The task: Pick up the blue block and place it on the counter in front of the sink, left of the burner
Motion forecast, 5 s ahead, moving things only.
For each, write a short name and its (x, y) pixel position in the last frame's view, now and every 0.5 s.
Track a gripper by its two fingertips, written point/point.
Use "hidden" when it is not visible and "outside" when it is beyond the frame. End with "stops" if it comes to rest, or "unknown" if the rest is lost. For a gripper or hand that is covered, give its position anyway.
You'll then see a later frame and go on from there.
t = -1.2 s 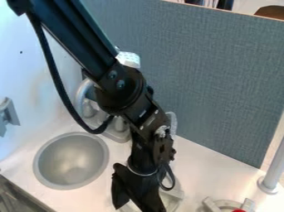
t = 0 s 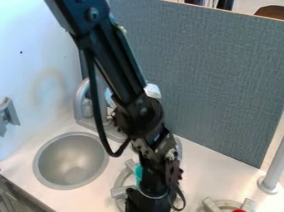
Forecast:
blue block: hidden hidden hidden hidden (116, 209) (103, 193) (89, 182) (89, 195) (91, 198) stops
robot gripper: (128, 210)/(161, 210) (137, 210)/(164, 210) (146, 210)/(168, 210) (140, 210)/(160, 210) (115, 210)/(136, 210) (88, 192)/(106, 199) (74, 180)/(90, 192) (75, 193)/(89, 204) (84, 188)/(100, 199) (103, 165)/(123, 177) (122, 143)/(145, 154)

